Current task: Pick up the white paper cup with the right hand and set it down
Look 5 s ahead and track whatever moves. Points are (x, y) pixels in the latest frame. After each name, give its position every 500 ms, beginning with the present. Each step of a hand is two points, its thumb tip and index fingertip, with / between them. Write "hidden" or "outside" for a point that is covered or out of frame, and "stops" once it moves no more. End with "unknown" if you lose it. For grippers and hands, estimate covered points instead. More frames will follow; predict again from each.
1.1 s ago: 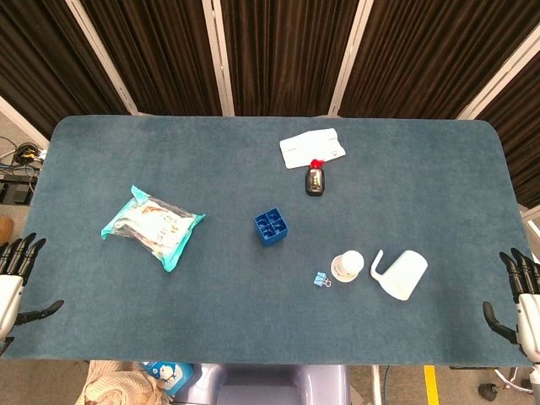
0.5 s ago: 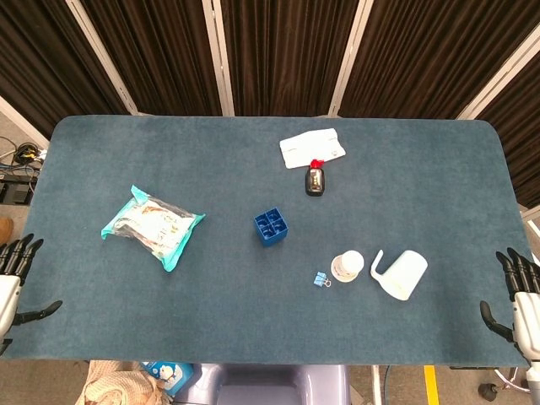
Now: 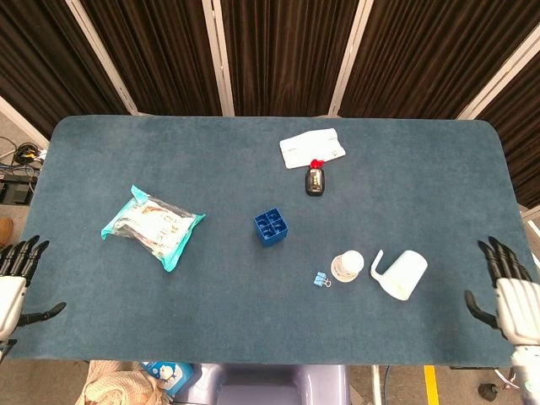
white paper cup: (348, 266) (348, 266) (348, 266) (348, 266) (348, 266) (347, 267) (341, 272) (319, 273) (323, 279) stops
right robot hand: (467, 292)/(479, 242) (411, 268)/(411, 220) (373, 273)/(366, 229) (358, 279)/(350, 237) (350, 283)/(342, 244) (347, 282)/(341, 252) (340, 283)/(335, 260) (321, 287)/(313, 262) (324, 292)/(317, 268) (326, 293)/(319, 266) (342, 297)/(333, 250)

